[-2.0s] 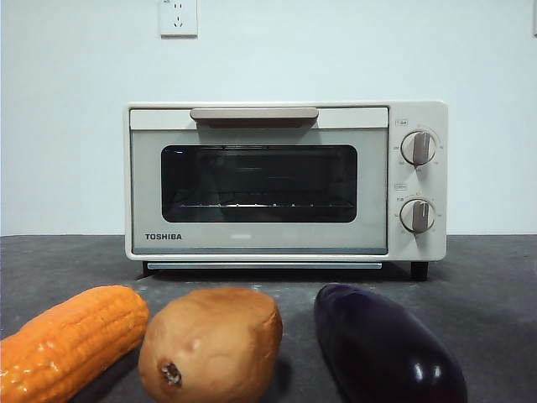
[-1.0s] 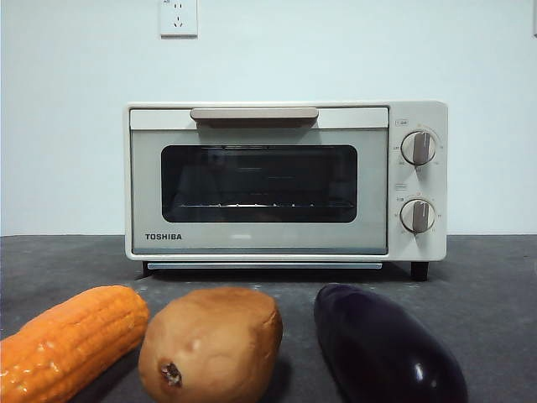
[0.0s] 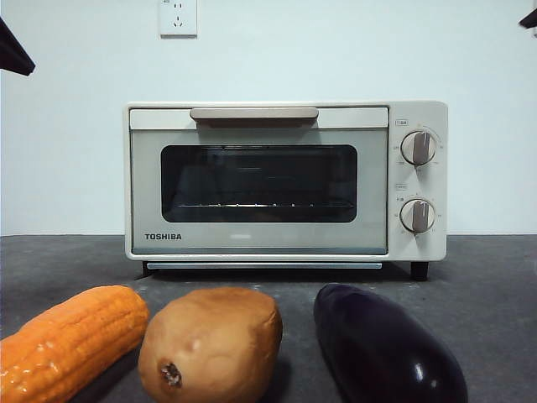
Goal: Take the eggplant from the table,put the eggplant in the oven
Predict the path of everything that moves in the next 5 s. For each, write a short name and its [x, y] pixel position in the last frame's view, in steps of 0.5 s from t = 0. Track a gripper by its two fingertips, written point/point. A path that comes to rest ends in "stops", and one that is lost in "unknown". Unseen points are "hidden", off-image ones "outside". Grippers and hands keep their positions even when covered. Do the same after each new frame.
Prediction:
purple eggplant: [386, 351] [386, 351] [386, 351] [411, 353] [508, 160] [520, 4] hidden hidden [470, 31] [322, 126] [290, 182]
oven door with glass window: [259, 181] [259, 181] [259, 181] [259, 181] [259, 181] [259, 181] [258, 185] [255, 218] [253, 269] stops
left gripper: [29, 74]/[34, 66] [33, 75]/[39, 66] [34, 75]/[40, 67] [34, 76]/[39, 67] [109, 55]/[114, 48] [234, 75]/[239, 70] [242, 114]/[249, 111] [221, 131]/[229, 128] [125, 84]/[131, 80] [1, 10]/[3, 7] outside
right gripper: [520, 23]/[535, 34] [424, 95]/[498, 141] [322, 261]/[424, 280] [332, 339]/[401, 325] [517, 190]/[535, 175] outside outside outside outside [274, 130]/[311, 119] [266, 194]/[283, 181]

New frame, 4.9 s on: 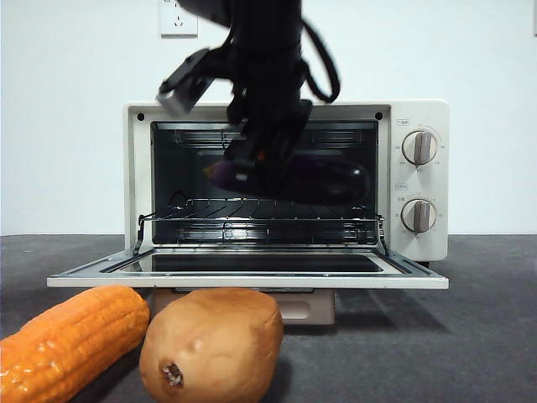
purple eggplant: [291, 179] [284, 192] [284, 192] [284, 192] [284, 192] [284, 192] [286, 192] [283, 181] [283, 177] [281, 182] [281, 183]
oven door with glass window: [253, 269] [253, 269] [253, 269] [253, 269] [253, 269] [253, 269] [255, 266] [255, 234] [258, 190] [260, 181] [260, 181]
left gripper: outside outside outside [39, 300]/[47, 293] [50, 314]/[57, 306] [66, 302]/[73, 293] [72, 291]/[79, 282] [93, 257]/[98, 250] [122, 193]/[126, 186] [137, 119]/[141, 113] [96, 72]/[101, 66]
right gripper: [267, 191]/[284, 178] [263, 204]/[278, 191] [228, 201]/[247, 187] outside outside outside outside outside outside outside [465, 56]/[474, 60]

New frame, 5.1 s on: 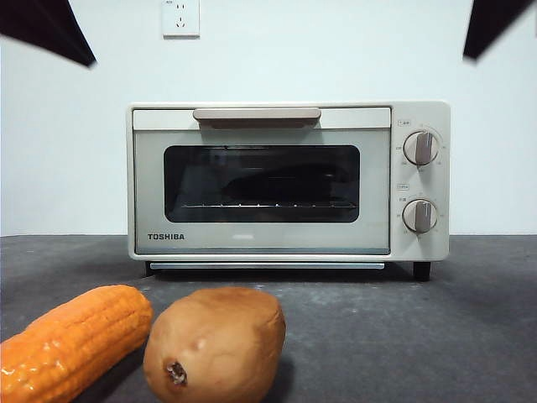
left gripper: [90, 67]/[96, 60] [44, 67]/[50, 61] [7, 158]/[12, 149] [5, 147]/[10, 139] outside outside outside outside outside outside outside
right gripper: [465, 56]/[474, 60] [471, 125]/[478, 132] [477, 169]/[482, 178] [477, 161]/[481, 170] [477, 161]/[481, 170] [477, 161]/[481, 170] [477, 161]/[481, 170] outside outside outside outside

